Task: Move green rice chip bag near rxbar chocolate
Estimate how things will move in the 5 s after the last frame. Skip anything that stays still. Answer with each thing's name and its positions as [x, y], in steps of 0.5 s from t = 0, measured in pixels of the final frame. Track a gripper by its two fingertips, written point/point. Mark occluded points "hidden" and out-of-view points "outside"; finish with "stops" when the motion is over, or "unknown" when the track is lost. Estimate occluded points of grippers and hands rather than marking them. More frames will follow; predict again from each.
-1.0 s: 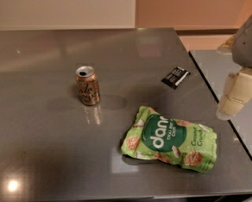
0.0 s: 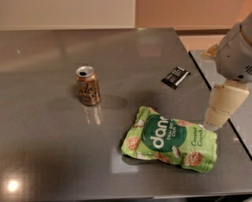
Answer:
green rice chip bag: [170, 140] [170, 140] [170, 140] [170, 140] [170, 140] [170, 140] [173, 131] [179, 118] [183, 101] [190, 91] [200, 85]
robot gripper: [201, 56]/[209, 127] [181, 73]/[196, 143] [170, 90]/[189, 160] [167, 99]/[187, 168] [166, 103]/[186, 170] [166, 113]/[182, 166] [171, 110]/[183, 151] [179, 100]/[187, 131] [177, 84]/[189, 112] [185, 74]/[196, 99] [193, 69]/[206, 92]

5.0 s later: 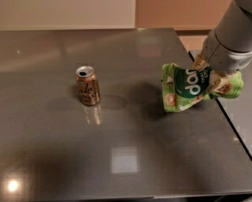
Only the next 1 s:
robot gripper: [193, 69]/[206, 92] [195, 66]/[208, 89] [194, 63]/[206, 84]

